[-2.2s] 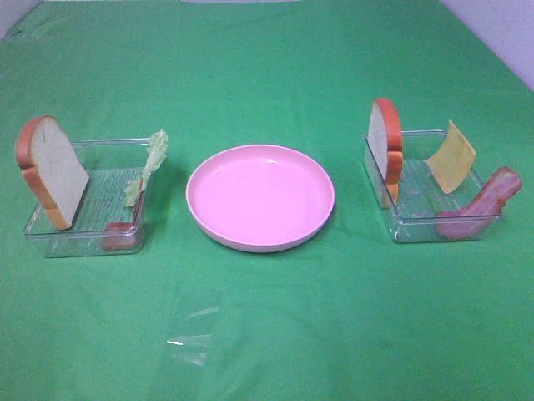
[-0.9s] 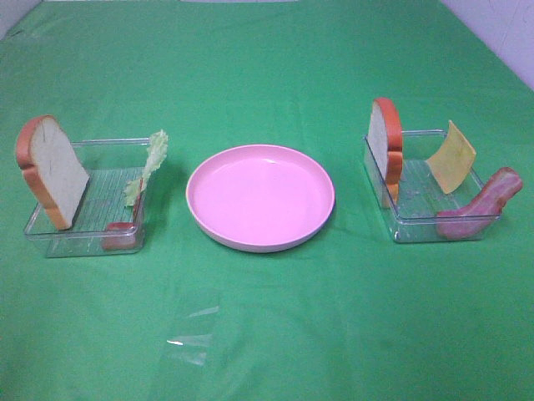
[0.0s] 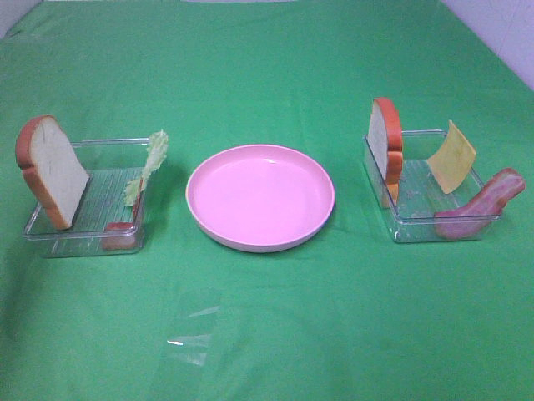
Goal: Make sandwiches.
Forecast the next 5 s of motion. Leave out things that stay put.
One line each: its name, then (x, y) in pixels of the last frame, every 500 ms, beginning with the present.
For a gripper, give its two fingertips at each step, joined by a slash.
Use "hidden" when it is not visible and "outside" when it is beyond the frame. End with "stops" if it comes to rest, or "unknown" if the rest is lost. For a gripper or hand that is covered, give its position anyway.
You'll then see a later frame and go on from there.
white bread slice: (52, 172) (52, 172) (52, 172) (52, 171) (56, 163) (52, 115) (46, 50) (136, 23) (245, 73) (267, 116) (277, 157)
black robot gripper: outside (0, 139)/(53, 119) (3, 154)/(65, 139) (20, 146)/(51, 138) (23, 134)/(49, 131) (15, 83)/(41, 80) outside outside (225, 49)/(249, 43) (236, 86)/(259, 80) (248, 128)/(270, 123)

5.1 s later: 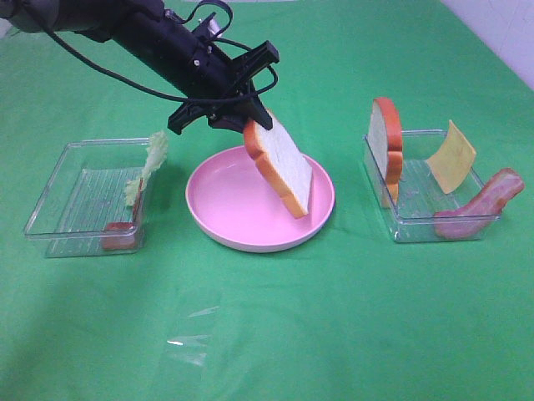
white bread slice: (278, 163) (278, 163) (279, 174) (270, 183) (260, 191) (249, 200) stops
black robot gripper: (249, 134)/(271, 129) (249, 134)/(272, 129) (252, 145)/(273, 138) (225, 122)/(264, 118) (194, 94)/(252, 94) (162, 65)/(240, 70) (129, 73)/(209, 76) (92, 110)/(172, 110) (105, 135)/(176, 135) (119, 159)/(180, 156) (134, 165)/(166, 164)

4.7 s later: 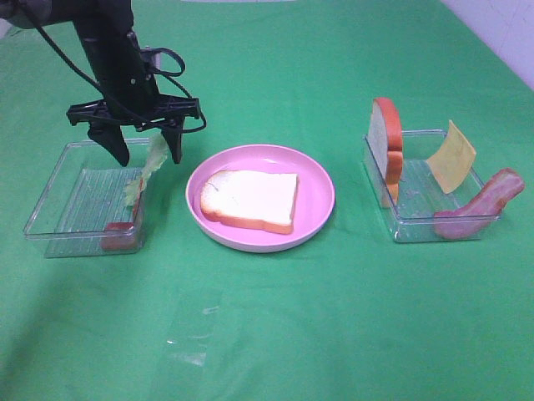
green lettuce leaf: (148, 167) (141, 169) (139, 169) (139, 153) (155, 128) (176, 100) (239, 133) (300, 169) (269, 188) (260, 196) (256, 200)
black robot gripper: (125, 166)/(178, 164) (141, 165)/(157, 165) (143, 164)/(150, 165) (141, 148)/(147, 150) (153, 121)/(160, 123) (168, 91)/(176, 93) (232, 124)/(239, 126) (291, 161)/(299, 162) (252, 178)/(259, 181) (232, 180)/(271, 175) (213, 155)/(278, 145)

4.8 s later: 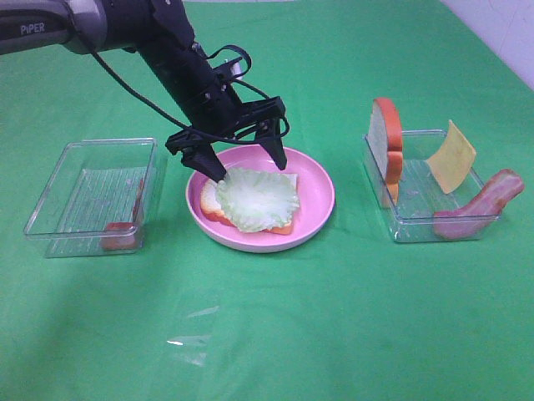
black robot gripper: (221, 180)/(283, 170) (201, 116)/(271, 107) (164, 87)/(242, 82) (92, 146)/(181, 152) (75, 173)/(166, 179) (70, 178)/(161, 186) (76, 178)/(164, 187) (84, 191)/(170, 200) (88, 203)/(171, 211) (101, 211)/(162, 217) (127, 212)/(140, 213)

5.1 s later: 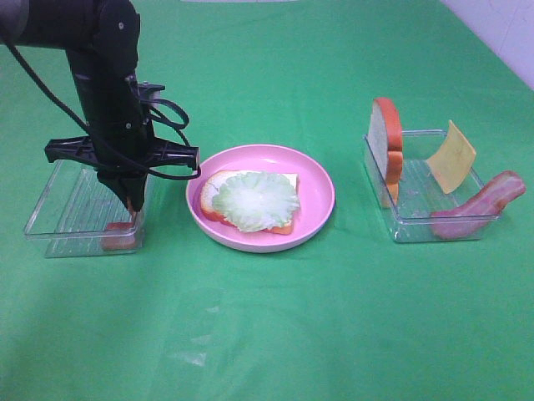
bacon strip: (127, 221) (133, 194) (169, 102) (204, 129) (279, 165) (289, 194) (259, 199) (256, 204) stops
black robot gripper: (132, 211)/(138, 211) (136, 183)/(141, 184) (154, 86)/(160, 88) (194, 110)/(201, 110) (272, 147)/(280, 145) (272, 180)/(280, 180) (229, 185)/(235, 186) (214, 185)/(249, 186) (201, 145)/(272, 144) (149, 84)/(221, 86) (0, 90)/(63, 95)

